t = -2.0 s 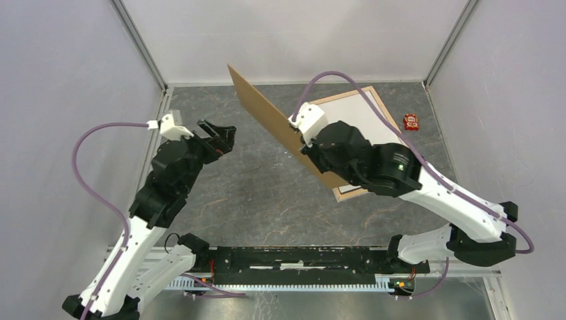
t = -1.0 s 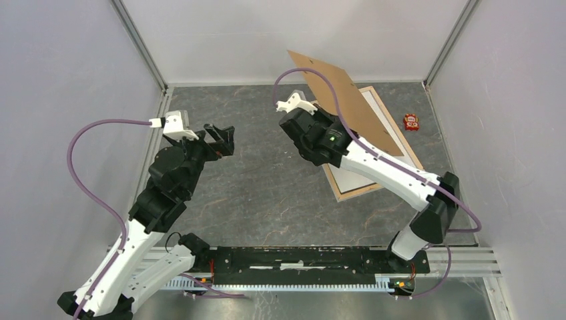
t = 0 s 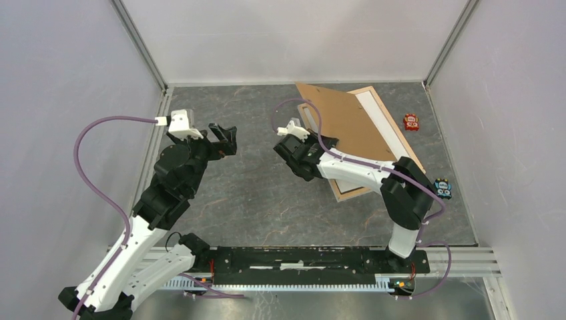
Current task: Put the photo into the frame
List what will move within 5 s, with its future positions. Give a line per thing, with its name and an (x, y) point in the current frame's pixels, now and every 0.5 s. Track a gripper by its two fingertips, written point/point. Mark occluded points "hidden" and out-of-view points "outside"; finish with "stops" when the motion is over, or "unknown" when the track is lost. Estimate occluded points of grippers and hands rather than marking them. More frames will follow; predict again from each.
brown backing board: (348, 132) (350, 133) (354, 133) (358, 133) (360, 134) (359, 139) (359, 140) (362, 139) stops
robot's right gripper: (337, 139)/(337, 139) (338, 143)/(338, 143) (343, 142)/(343, 142) (347, 140)/(347, 140) (346, 143)/(349, 140) (341, 154)/(349, 142) (332, 162)/(346, 146) (334, 163)/(352, 148) (336, 152)/(355, 141) (334, 149)/(353, 139) (327, 159)/(344, 152)

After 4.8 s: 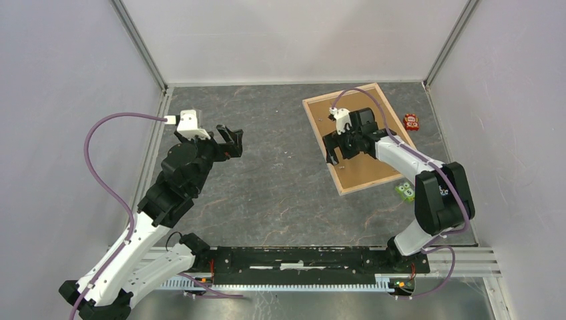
brown backing board: (362, 136) (362, 136) (356, 139) (328, 153) (322, 156) stops
wooden picture frame: (362, 136) (362, 136) (356, 139) (328, 153) (322, 156) stops
robot's left gripper: (214, 132)/(240, 129) (218, 132)/(244, 130) (226, 134)/(252, 134) (236, 147)/(260, 143) (279, 182)/(289, 175) (281, 179)/(287, 174) stops
robot's right gripper: (328, 159)/(346, 150) (324, 160)/(338, 156) (314, 166)/(324, 162) (287, 191)/(301, 184) (335, 186)/(349, 188) (347, 189)/(356, 192) (343, 189)/(352, 192) stops

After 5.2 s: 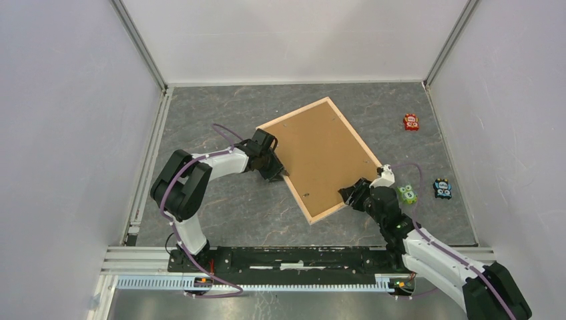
brown backing board: (322, 156) (321, 157) (314, 161) (299, 169) (296, 170) (294, 171) (294, 171) (291, 175) stops
wooden picture frame: (322, 156) (321, 157) (314, 161) (299, 169) (296, 170) (294, 171) (294, 171) (291, 175) stops
robot's left gripper: (283, 178)/(288, 174) (278, 175)/(284, 172) (271, 174)/(276, 173) (249, 175)/(254, 175) (247, 175)/(251, 176) (247, 175)/(251, 176) (247, 176)/(251, 177) (243, 183)/(247, 184) stops
robot's right gripper: (340, 191)/(349, 193) (338, 189)/(355, 187) (333, 181)/(351, 175) (341, 174)/(361, 168) (336, 185)/(351, 178) (336, 187)/(345, 182) (343, 182)/(343, 182) (329, 180)/(349, 175) (315, 150)/(334, 145) (314, 150)/(331, 147) (311, 138)/(326, 136)

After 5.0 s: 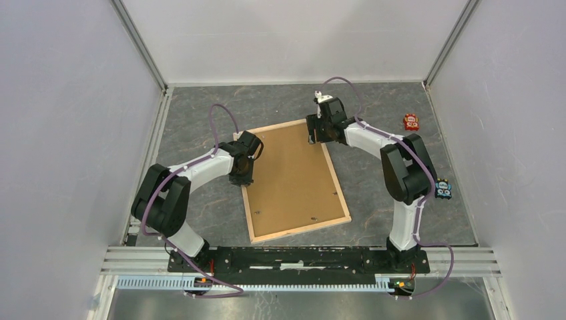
brown backing board: (288, 179) (288, 179) (288, 179) (288, 179) (288, 179) (288, 179) (289, 175) (290, 167) (292, 164) stops
wooden picture frame: (288, 179) (288, 179) (288, 179) (288, 179) (288, 179) (288, 179) (289, 175) (290, 167) (292, 164) stops
robot's left gripper: (241, 184)/(245, 185) (242, 185)/(246, 185) (242, 185)/(246, 185) (242, 185)/(246, 185) (242, 185)/(246, 185) (240, 185)/(244, 185) (242, 176)/(245, 177) (247, 139)/(257, 141) (231, 173)/(252, 166) (245, 207)/(258, 190) (257, 203)/(262, 195)
robot's right gripper: (311, 139)/(327, 136) (314, 139)/(325, 136) (315, 140)/(326, 138) (314, 137)/(323, 135) (316, 136)/(323, 135) (318, 138)/(324, 137) (322, 176)/(337, 174) (314, 193)/(328, 192) (315, 186)/(325, 182) (315, 182)/(325, 178) (319, 181)/(330, 178)

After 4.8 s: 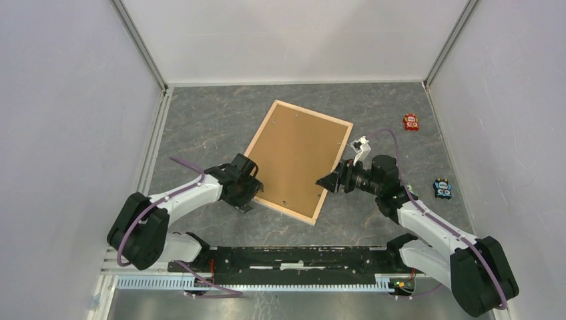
brown backing board: (294, 160) (292, 159) (298, 181) (295, 191) stops
wooden picture frame: (294, 160) (292, 159) (298, 181) (295, 191) stops
robot's left gripper: (251, 206)/(261, 191) (257, 200)/(260, 197) (241, 194)/(245, 193) (233, 174)/(236, 174) stops
robot's right gripper: (317, 181)/(328, 178) (322, 181)/(335, 178) (331, 158)/(352, 153) (342, 162)/(361, 157) (342, 172)/(357, 169) (341, 173)/(355, 169) (340, 171)/(354, 168) (340, 172)/(355, 171) (342, 172)/(353, 171) (351, 180)/(362, 178) (347, 179)/(361, 176)

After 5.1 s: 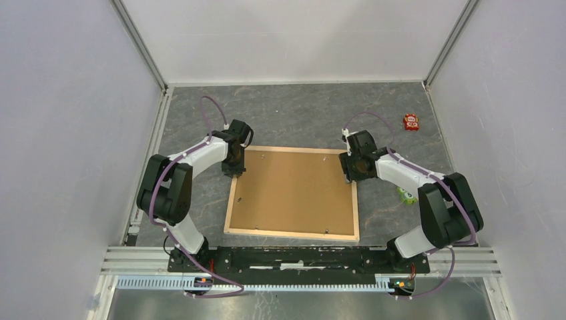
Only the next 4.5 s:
brown backing board: (293, 192) (294, 191) (294, 180) (289, 166) (288, 164) (288, 164) (292, 168) stops
wooden picture frame: (293, 192) (294, 191) (294, 180) (289, 166) (288, 164) (288, 164) (292, 168) stops
robot's left gripper: (233, 176)/(236, 176) (234, 176)/(237, 176) (237, 158)/(240, 158) (227, 129)/(247, 126) (244, 199)/(262, 186) (257, 204)/(270, 188) (249, 188)/(256, 182) (241, 173)/(244, 173) stops
robot's right gripper: (348, 180)/(360, 176) (354, 175)/(354, 174) (340, 178)/(355, 175) (331, 184)/(350, 181) (330, 127)/(350, 122) (324, 141)/(339, 138) (332, 168)/(348, 166) (338, 180)/(356, 175) (337, 176)/(353, 170) (335, 172)/(350, 166)

